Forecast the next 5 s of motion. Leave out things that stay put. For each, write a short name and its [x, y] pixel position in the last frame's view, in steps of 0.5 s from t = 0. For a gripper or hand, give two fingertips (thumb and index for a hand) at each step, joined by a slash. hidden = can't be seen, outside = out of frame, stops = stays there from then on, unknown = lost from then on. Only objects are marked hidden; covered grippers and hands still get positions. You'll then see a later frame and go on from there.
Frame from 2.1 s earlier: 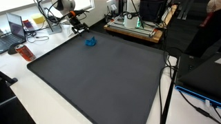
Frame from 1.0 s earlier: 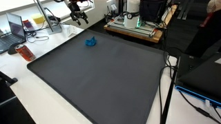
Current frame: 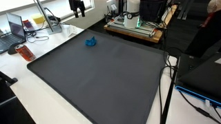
crumpled blue cloth: [91, 42] [91, 42] [91, 42] [91, 42] [91, 42] [91, 42] [91, 42] [91, 42] [90, 42] [90, 40] [93, 32]
gripper: [83, 17]/[77, 18] [82, 16]/[80, 20] [83, 17]/[86, 23] [87, 22]/[94, 28] [89, 27]/[97, 32] [86, 32]/[95, 36] [83, 38]/[93, 39] [83, 42]/[93, 42] [85, 44]/[94, 43] [86, 44]/[91, 43] [91, 38]/[91, 38]

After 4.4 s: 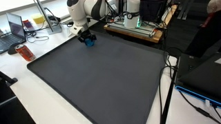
crumpled blue cloth: [90, 42] [93, 34] [96, 26] [98, 17] [99, 9] [100, 1] hidden hidden hidden hidden hidden
gripper: [86, 44]/[92, 43] [90, 40]/[90, 40] [95, 28]/[95, 28] [98, 17]/[98, 17] [101, 4]/[101, 4] [101, 4]/[101, 4] outside outside outside outside outside

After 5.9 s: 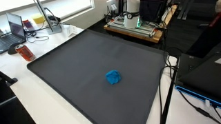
gripper: outside outside outside/[143, 2] [128, 10]/[149, 25] [127, 17]/[147, 31] [134, 36]/[149, 48] [134, 54]/[145, 61] [129, 64]/[140, 67] [128, 67]/[138, 68] [129, 71]/[138, 71] [130, 75]/[138, 74]

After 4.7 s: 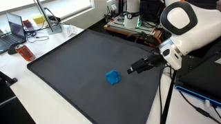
human hand: outside outside outside outside outside outside outside outside outside [213, 25]/[203, 32] [204, 21]/[192, 27]
gripper: [129, 72]/[138, 72] [129, 75]/[137, 74] [128, 72]/[139, 72] [129, 73]/[143, 71] [124, 72]/[140, 71] [121, 70]/[138, 70] [119, 73]/[137, 74] [111, 74]/[129, 76] [109, 74]/[125, 77] [105, 76]/[121, 81] [101, 77]/[115, 83]

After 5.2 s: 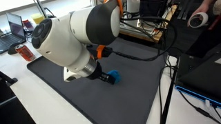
human hand: [201, 19]/[188, 26] [197, 10]/[186, 16] outside outside outside outside outside outside outside outside outside
gripper: [99, 77]/[112, 82] [95, 76]/[108, 80] [92, 78]/[104, 79] [90, 80]/[102, 80] [93, 76]/[104, 75] [95, 71]/[105, 69] [100, 67]/[111, 64] [106, 60]/[116, 57] [108, 55]/[120, 54] [110, 53]/[123, 54] [110, 52]/[122, 55]

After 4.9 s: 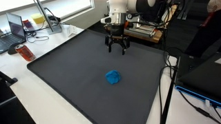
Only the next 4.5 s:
gripper: [111, 52]/[123, 55] [110, 51]/[122, 54] [115, 51]/[130, 54] [124, 47]/[140, 52] [126, 43]/[143, 51] [128, 41]/[144, 51] [124, 45]/[140, 55] [117, 54]/[133, 65] [111, 60]/[126, 70] [101, 61]/[118, 69]

